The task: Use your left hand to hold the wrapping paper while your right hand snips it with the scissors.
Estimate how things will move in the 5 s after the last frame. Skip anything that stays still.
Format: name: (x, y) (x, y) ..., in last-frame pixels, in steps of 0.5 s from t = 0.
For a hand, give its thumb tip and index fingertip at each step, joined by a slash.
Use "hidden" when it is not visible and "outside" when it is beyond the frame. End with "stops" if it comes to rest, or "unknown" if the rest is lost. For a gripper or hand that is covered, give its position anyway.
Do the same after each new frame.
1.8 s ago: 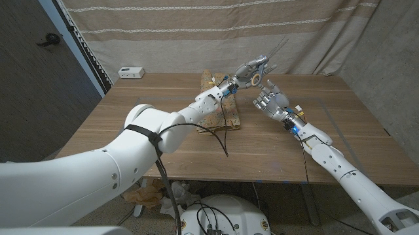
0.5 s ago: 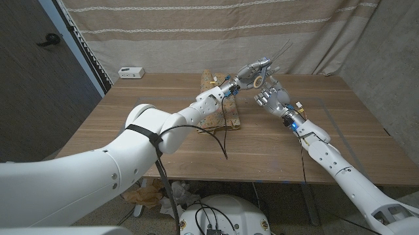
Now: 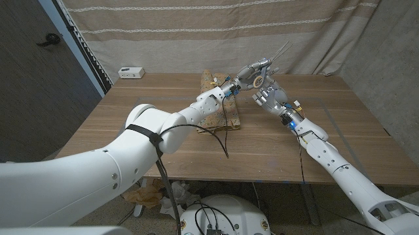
robot's right hand: (268, 86) (267, 87) (266, 88) (266, 88) (266, 88) (266, 88) (256, 73) stops

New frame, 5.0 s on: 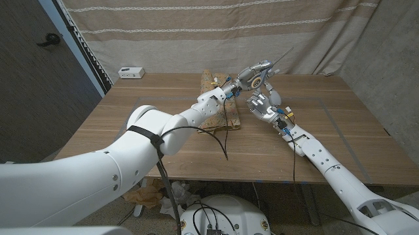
grey and yellow scissors: (268, 70) (267, 69) (269, 69) (271, 73) (271, 74) (271, 74) (266, 74) (264, 74) stops
left hand: (279, 70)/(272, 64) (278, 70)/(271, 63) (278, 70)/(272, 64) (278, 72)/(273, 67) (278, 72)/(274, 68) (278, 72)/(274, 68) (277, 70)/(271, 67) (275, 69)/(268, 67) (274, 70)/(267, 68) stops
right hand: (265, 83)/(255, 91) (264, 84)/(254, 92) (265, 86)/(253, 93) (265, 89)/(253, 94) (265, 90)/(253, 96) (265, 92)/(253, 96) (265, 92)/(252, 97) stops

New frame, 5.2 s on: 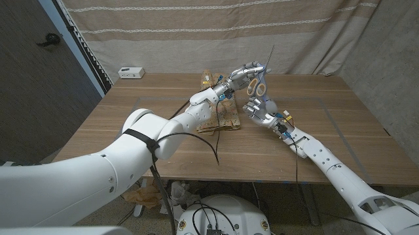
grey and yellow scissors: (261, 76) (260, 78) (259, 79) (260, 79) (260, 80) (260, 80) (260, 81) (264, 83) (267, 85) (270, 84) (272, 83)
left hand: (270, 70)/(264, 69) (270, 71)/(264, 70) (270, 71)/(263, 70) (269, 70)/(262, 71) (269, 70)/(262, 71) (268, 70)/(261, 71) (267, 70)/(260, 71) (265, 69)/(258, 69) (262, 68)/(256, 67) (255, 64)/(250, 62) (247, 60)/(243, 56)
right hand: (262, 94)/(250, 99) (262, 93)/(251, 99) (261, 93)/(249, 101) (261, 93)/(246, 98) (261, 93)/(244, 95) (260, 93)/(245, 96) (260, 94)/(244, 95) (262, 94)/(244, 94) (265, 94)/(245, 94) (268, 93)/(248, 92) (271, 92)/(252, 91)

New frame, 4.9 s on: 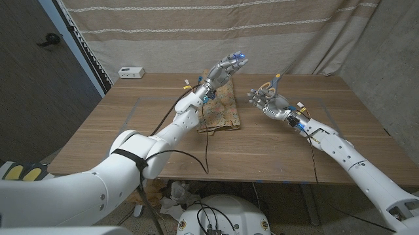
left hand: (248, 60)/(244, 56) (242, 59)/(238, 55) (236, 58)/(232, 53) (232, 59)/(229, 53) (230, 61)/(228, 56) (228, 62)/(226, 57) (228, 64)/(226, 58) (227, 65)/(226, 59) (225, 65)/(223, 59) (221, 66)/(220, 60) (220, 66)/(218, 61)
right hand: (270, 92)/(251, 91) (273, 91)/(253, 91) (275, 91)/(257, 93) (278, 91)/(261, 94) (278, 91)/(263, 96) (276, 90)/(264, 97) (276, 87)/(264, 99) (276, 83)/(264, 99) (278, 82)/(264, 100) stops

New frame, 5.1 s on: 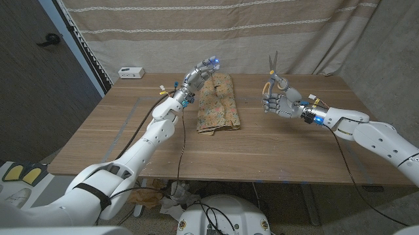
left hand: (219, 67)/(218, 61) (213, 67)/(212, 62) (209, 70)/(209, 65) (206, 77)/(208, 72) (204, 83)/(208, 78) (205, 86)/(208, 81) (207, 91)/(209, 83) (205, 96)/(209, 86) (204, 99)/(211, 87) (205, 102)/(215, 87) (205, 104)/(219, 89)
right hand: (279, 80)/(264, 99) (281, 81)/(265, 98) (282, 81)/(267, 98) (284, 81)/(268, 98) (286, 81)/(270, 98) (285, 81)/(268, 98) (284, 82)/(267, 99) (283, 82)/(267, 99) (284, 82)/(267, 99) (285, 82)/(269, 99) (288, 83)/(271, 100)

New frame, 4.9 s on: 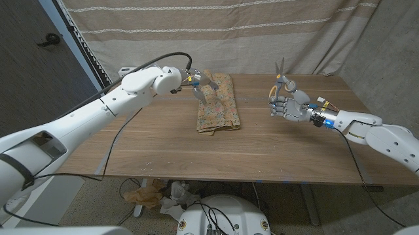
left hand: (206, 104)/(218, 88) (204, 107)/(220, 92) (204, 108)/(222, 94) (205, 109)/(224, 96) (208, 111)/(226, 97) (211, 113)/(228, 99) (211, 114)/(227, 102) (211, 115)/(225, 105) (209, 115)/(224, 106) (209, 116)/(222, 108) (208, 117)/(220, 110)

